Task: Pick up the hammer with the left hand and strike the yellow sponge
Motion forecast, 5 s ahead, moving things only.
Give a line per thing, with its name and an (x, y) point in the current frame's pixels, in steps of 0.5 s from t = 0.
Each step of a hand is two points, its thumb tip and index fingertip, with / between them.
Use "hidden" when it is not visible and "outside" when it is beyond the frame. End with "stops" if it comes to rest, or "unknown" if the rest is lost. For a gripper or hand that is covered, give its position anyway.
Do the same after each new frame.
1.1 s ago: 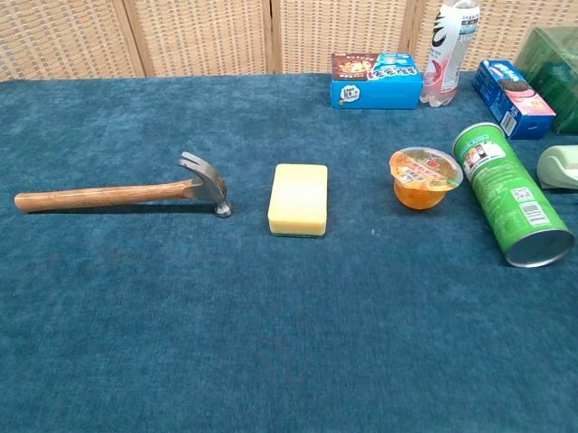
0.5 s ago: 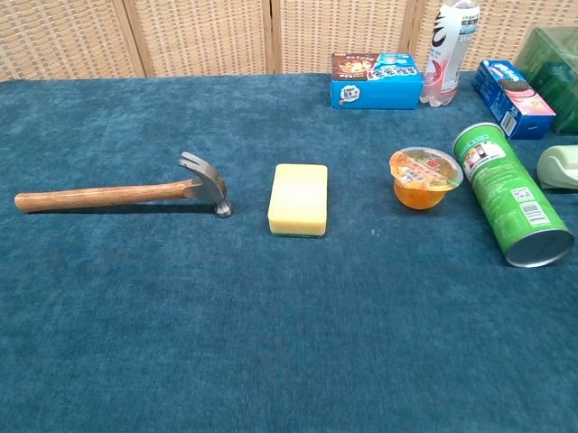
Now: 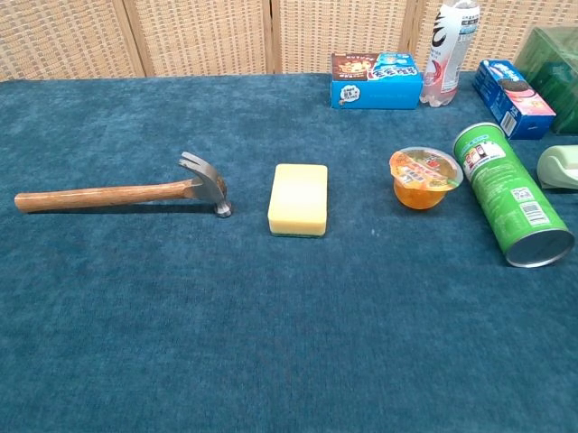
claw hammer with wooden handle: (132, 191) (132, 191) (132, 191) (131, 191) (129, 192) (126, 174) (126, 124) (126, 121) (129, 130) (178, 121) (197, 139)
left robot hand: outside (42, 194)/(75, 156) (111, 205)/(134, 180) (119, 209)/(143, 194) (120, 207)/(143, 207) (119, 187)/(141, 190) (106, 142)/(136, 135) (107, 136)/(138, 131) (117, 141)/(144, 144) (174, 135)/(202, 139) (191, 155)/(217, 156)

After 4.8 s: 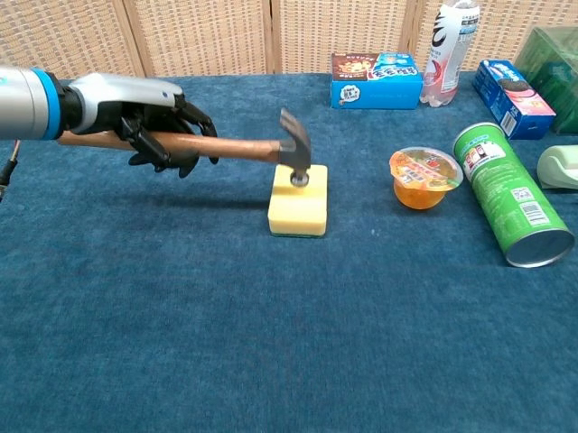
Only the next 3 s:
claw hammer with wooden handle: (196, 146) (200, 127) (180, 107) (175, 135) (181, 154) (145, 141) (97, 145)
left robot hand: (188, 160)/(215, 161) (196, 147)/(220, 148) (174, 127)/(203, 130) (170, 154)/(197, 157) (177, 173)/(200, 177) (142, 161)/(167, 165) (102, 161)/(123, 163)

